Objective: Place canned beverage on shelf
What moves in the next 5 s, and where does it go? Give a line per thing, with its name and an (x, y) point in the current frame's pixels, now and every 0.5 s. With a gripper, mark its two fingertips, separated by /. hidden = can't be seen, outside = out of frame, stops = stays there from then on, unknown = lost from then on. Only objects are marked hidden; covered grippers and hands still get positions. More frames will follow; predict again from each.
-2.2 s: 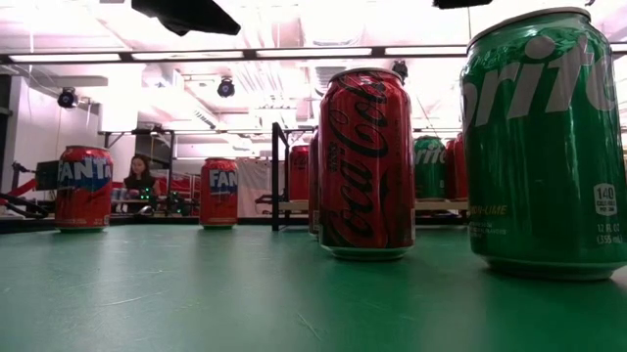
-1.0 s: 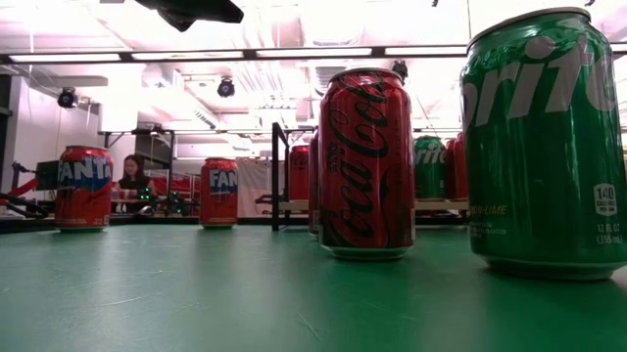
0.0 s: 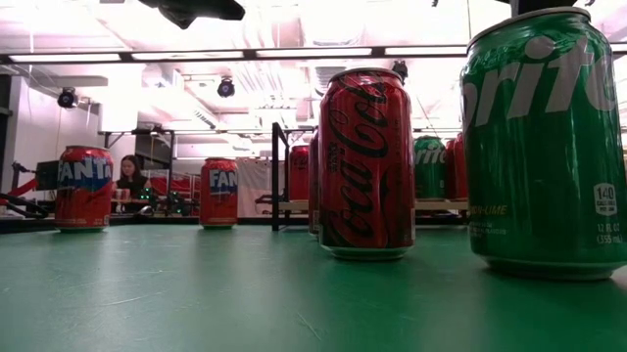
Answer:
green Sprite can: (545, 145) (544, 147) (543, 150) (531, 103) (504, 36) (502, 15) (501, 12) (495, 10) (488, 4) (485, 1) (480, 4)
robot's left gripper: (238, 13)/(238, 13) (239, 12)/(239, 12) (240, 11)/(240, 11) outside outside outside outside (455, 20)/outside (460, 21)/outside (462, 14)/outside (460, 20)/outside
robot's right gripper: outside/(518, 51) (563, 7)/(502, 75) (535, 55)/(494, 92) (530, 4)/(493, 41) outside outside outside outside outside outside outside

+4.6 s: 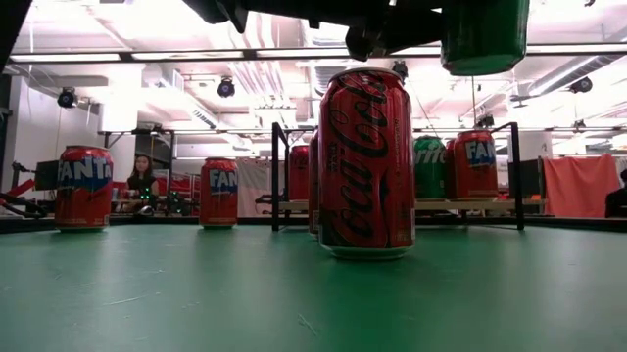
green Sprite can: (485, 1) (480, 4) (476, 3) (457, 21) (440, 37) (443, 33) (455, 30) (450, 36) (445, 76) (449, 125) (449, 149)
robot's left gripper: (462, 14)/outside (460, 20)/outside (464, 2)/outside (439, 26)/outside (422, 38)/(459, 15) (422, 35)/(460, 10) (415, 16)/outside outside outside outside outside
robot's right gripper: outside outside outside outside outside outside/(428, 12) outside/(440, 8) (444, 3)/(437, 16) (440, 49)/(433, 59) (442, 112)/(438, 116) (439, 124)/(438, 127)

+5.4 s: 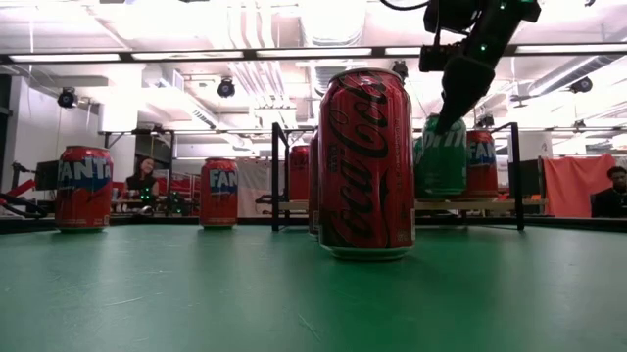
green Sprite can: (444, 154) (438, 154) (436, 162) stops
robot's left gripper: outside outside outside outside outside outside (249, 11)/outside (252, 10)/outside (254, 10)/outside (256, 18)/outside (262, 9)/outside
robot's right gripper: (436, 130)/(437, 133) (431, 131)/(433, 132) (428, 140)/(430, 139) (428, 143)/(430, 141) (425, 138)/(430, 133) (413, 100)/(421, 100) (397, 49)/(407, 57) (380, 28)/(392, 43) (369, 43)/(387, 60) (371, 50)/(389, 73) (373, 49)/(388, 70)

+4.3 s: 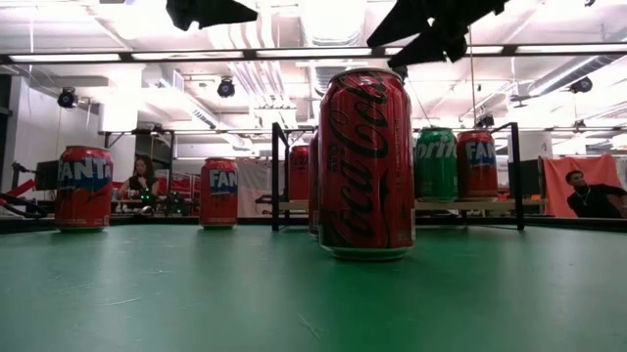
robot's left gripper: (254, 15)/outside (261, 11)/outside (262, 22)/(279, 14) (270, 18)/(278, 11) (271, 19)/(277, 15) (271, 19)/(277, 15) (275, 27)/(281, 24) stops
robot's right gripper: (370, 46)/(388, 65) (373, 48)/(390, 71) (359, 29)/(373, 44) outside/(363, 7) (380, 35)/(381, 35) (386, 50)/(386, 50) (412, 65)/(412, 65) (424, 111)/(424, 111) (423, 121)/(423, 121) (422, 122)/(422, 122) (423, 137)/(423, 137)

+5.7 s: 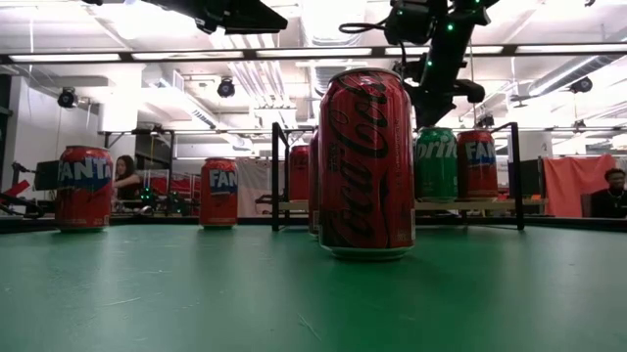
robot's right gripper: (420, 136)/(420, 136) (423, 131)/(423, 131) (419, 114)/(419, 114) (429, 130)/(429, 130) (425, 130)/(425, 130) (421, 125)/(421, 125) (431, 137)/(431, 137) (429, 139)/(429, 139) (430, 123)/(431, 123) (422, 111)/(422, 111) (435, 125)/(435, 125)

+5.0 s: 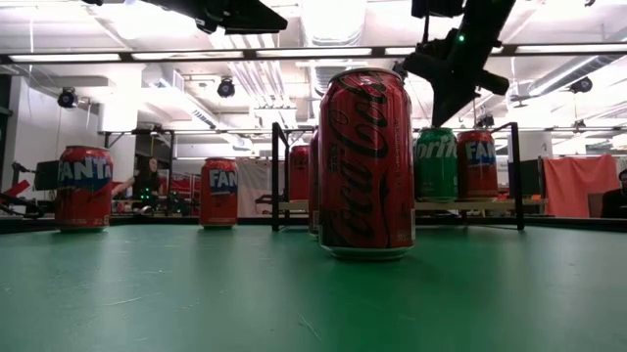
robot's left gripper: (277, 28)/(283, 25) (277, 28)/(283, 25) (277, 28)/(283, 25) (277, 26)/(283, 22) (277, 25)/(284, 22) (277, 22)/(284, 18) (256, 37)/(258, 37) (229, 100)/(223, 100) (222, 114)/(218, 116) (191, 128)/(190, 127) (192, 121)/(188, 118)
robot's right gripper: (435, 125)/(435, 125) (438, 127)/(438, 127) (429, 113)/(429, 113) (438, 120)/(438, 120) (431, 128)/(431, 128) (434, 114)/(434, 114) (410, 61)/(410, 61) (412, 33)/(412, 33) (404, 38)/(404, 38) stops

